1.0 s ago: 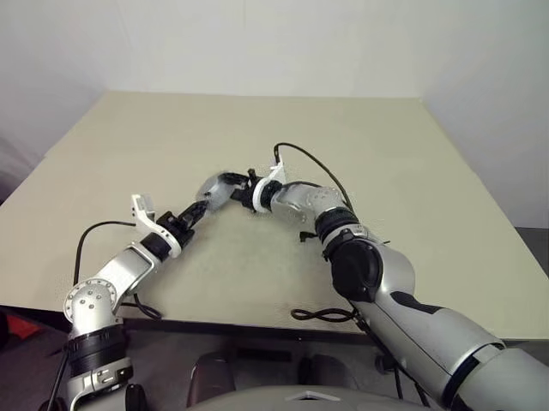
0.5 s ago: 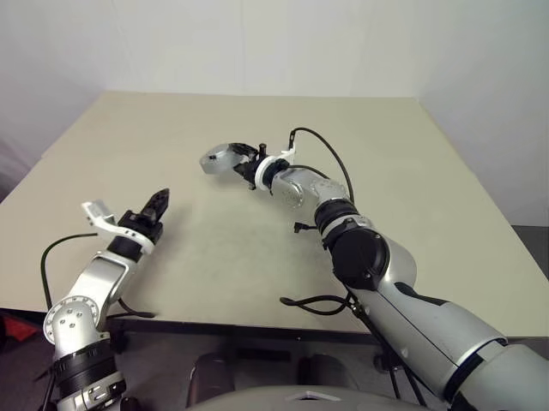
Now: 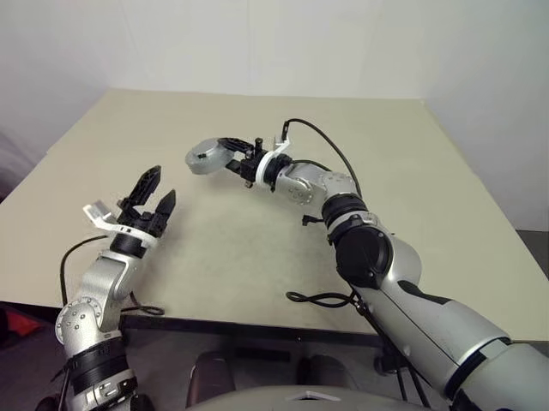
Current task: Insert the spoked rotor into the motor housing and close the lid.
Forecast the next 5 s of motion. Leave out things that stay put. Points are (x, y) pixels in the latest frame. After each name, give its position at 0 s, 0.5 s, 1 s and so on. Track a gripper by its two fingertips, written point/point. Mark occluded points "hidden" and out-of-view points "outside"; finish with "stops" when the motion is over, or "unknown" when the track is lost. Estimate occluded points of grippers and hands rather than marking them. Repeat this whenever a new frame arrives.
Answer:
round gray motor housing with lid: (210, 157) (202, 159) (206, 159) (208, 160) (196, 170) (143, 194) (122, 208) (121, 215) (123, 217) (135, 213) (134, 213)
left gripper: (160, 165)/(174, 189) (172, 157)/(192, 182) (193, 140)/(211, 174) (201, 149)/(211, 173) (193, 160)/(198, 182) (140, 184)/(147, 205) (117, 196)/(125, 218) (113, 200)/(124, 226) (119, 217)/(131, 244) (200, 211)/(197, 218) (232, 207)/(209, 201)
right gripper: (218, 140)/(218, 163) (210, 141)/(214, 165) (212, 142)/(215, 166) (214, 141)/(219, 166) (216, 136)/(225, 165) (226, 139)/(236, 164) (226, 142)/(236, 166) (226, 145)/(238, 169) (229, 149)/(241, 172) (250, 183)/(265, 181) (277, 212)/(286, 189)

